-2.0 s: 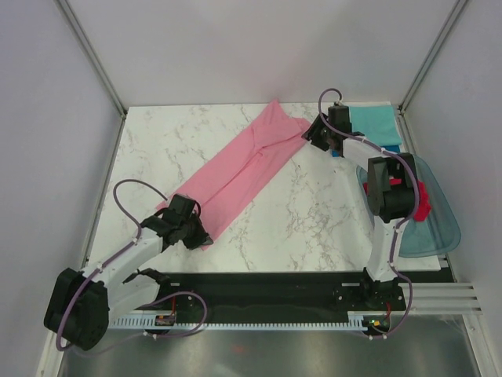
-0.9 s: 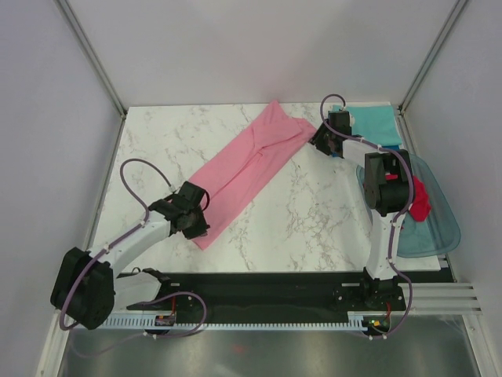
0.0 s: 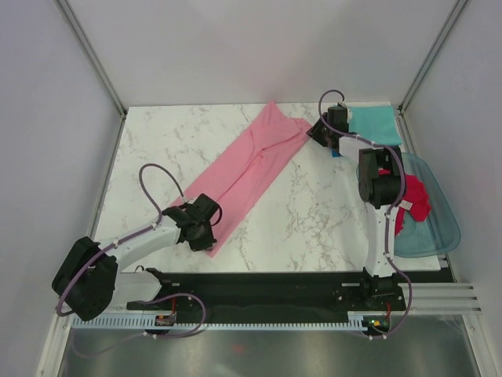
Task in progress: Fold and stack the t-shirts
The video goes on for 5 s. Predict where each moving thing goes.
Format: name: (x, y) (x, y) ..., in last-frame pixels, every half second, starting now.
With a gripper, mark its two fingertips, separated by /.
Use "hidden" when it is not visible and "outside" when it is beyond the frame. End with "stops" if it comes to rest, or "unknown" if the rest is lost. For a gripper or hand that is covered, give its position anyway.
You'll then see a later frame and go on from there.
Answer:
pink t-shirt: (242, 177) (247, 183) (247, 183) (247, 183) (247, 183) (247, 183) (247, 183) (250, 186) (262, 192) (269, 195) (269, 195)
robot's left gripper: (211, 248)/(211, 248) (236, 256)/(236, 256) (244, 223)/(244, 223) (207, 193)/(207, 193) (202, 196)/(202, 196) (202, 198)/(202, 198) (201, 197)/(201, 197) (211, 204)/(211, 204) (231, 239)/(234, 238) (231, 260)/(236, 260) (226, 265)/(232, 264)
robot's right gripper: (309, 133)/(314, 138) (310, 125)/(312, 127) (311, 129)/(320, 135) (275, 201)/(286, 205) (257, 231)/(268, 235) (242, 256)/(254, 260) (236, 256)/(246, 259) (247, 261)/(247, 261) (293, 268)/(293, 268) (301, 269)/(301, 269) (300, 269)/(300, 269)

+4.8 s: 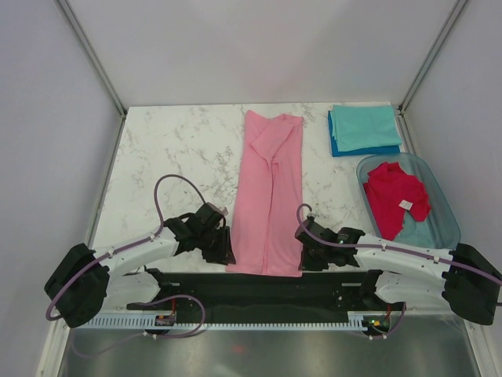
pink t-shirt: (269, 195) (269, 195) (269, 195) (270, 185) (271, 174) (272, 166) (272, 163) (272, 162) (272, 162) (273, 165) (274, 174)
robot's left gripper: (228, 262)/(235, 261) (228, 265)/(232, 264) (232, 264)/(232, 264) (250, 231)/(250, 231) (246, 195)/(246, 195) (248, 173)/(248, 173) (247, 159)/(247, 159) (236, 157)/(241, 154) (238, 192)/(243, 189) (241, 202)/(241, 202) (240, 200)/(244, 199)
robot's right gripper: (301, 269)/(301, 269) (300, 269)/(300, 269) (301, 269)/(301, 269) (294, 239)/(294, 239) (297, 200)/(297, 200) (303, 179)/(303, 179) (303, 164)/(303, 164) (302, 161)/(311, 163) (302, 190)/(311, 191) (307, 201)/(307, 201) (312, 202)/(316, 203)

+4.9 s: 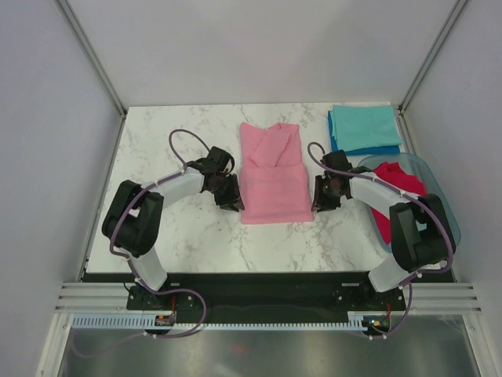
robot's left gripper: (239, 209)/(243, 208) (247, 176)/(250, 175) (242, 167)/(246, 166) (231, 182)/(237, 180) (235, 216)/(242, 214) (239, 228)/(246, 225) (243, 226)/(248, 222) (246, 223)/(246, 223) stops
robot's right gripper: (312, 209)/(317, 210) (303, 165)/(305, 165) (305, 162)/(307, 162) (311, 167)/(323, 171) (309, 206)/(322, 214) (308, 216)/(319, 225) (308, 216)/(315, 223) (313, 220)/(313, 220) (314, 219)/(315, 219) (306, 222)/(312, 227) (309, 222)/(309, 222)

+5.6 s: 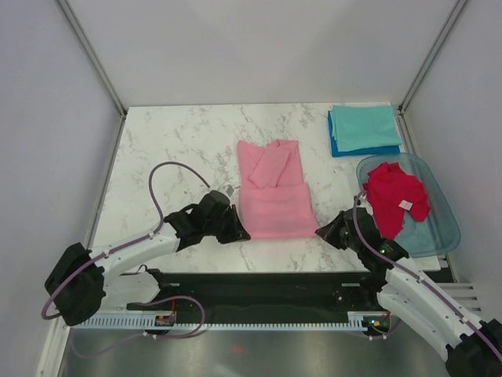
pink t-shirt: (275, 192) (272, 196) (271, 180) (268, 167) (265, 163) (265, 163) (265, 163) (265, 163) (266, 167) stops
robot's left gripper: (249, 237)/(249, 237) (250, 236)/(250, 236) (244, 176)/(244, 176) (240, 140)/(240, 140) (227, 137)/(231, 135) (239, 147)/(243, 145) (236, 142)/(240, 139) (235, 157)/(239, 155) (234, 183)/(238, 182) (229, 161)/(234, 159) (227, 183)/(232, 181)
robot's right gripper: (317, 232)/(317, 232) (318, 224)/(318, 224) (303, 166)/(303, 166) (291, 135)/(291, 135) (290, 135)/(300, 138) (291, 160)/(301, 161) (295, 171)/(296, 172) (293, 172)/(300, 173) (294, 185)/(297, 186) (293, 161)/(305, 164) (288, 150)/(301, 152)

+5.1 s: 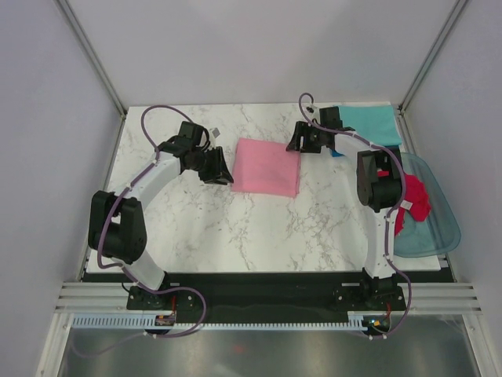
pink t-shirt: (266, 167) (265, 168) (260, 172) (262, 178) (286, 167) (325, 141) (343, 129) (346, 127) (353, 123) (360, 120) (360, 120)
robot's left gripper: (228, 183)/(233, 181) (228, 182)/(233, 180) (229, 181)/(233, 180) (228, 180)/(233, 179) (228, 181)/(232, 180) (228, 181)/(232, 179) (227, 180)/(231, 179) (225, 179)/(229, 178) (223, 179)/(228, 177) (224, 179)/(229, 178) (226, 171)/(230, 170)
robot's right gripper: (287, 150)/(300, 152) (286, 153)/(294, 153) (285, 159)/(285, 159) (281, 164)/(281, 164) (306, 139)/(306, 139) (331, 120)/(331, 120) (349, 100)/(349, 100) (356, 97)/(356, 97) (370, 93)/(370, 93) (379, 93)/(396, 85) (361, 92)/(373, 92)

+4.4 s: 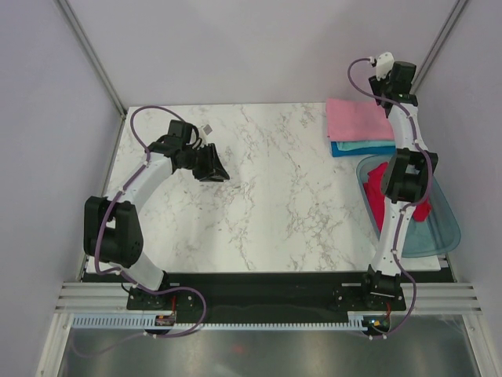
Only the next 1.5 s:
robot's left gripper: (224, 179)/(228, 177) (225, 175)/(230, 174) (223, 159)/(230, 159) (213, 172)/(228, 177)
robot's right gripper: (380, 94)/(393, 88) (371, 87)/(385, 84) (314, 144)/(337, 145) (323, 163)/(345, 169)

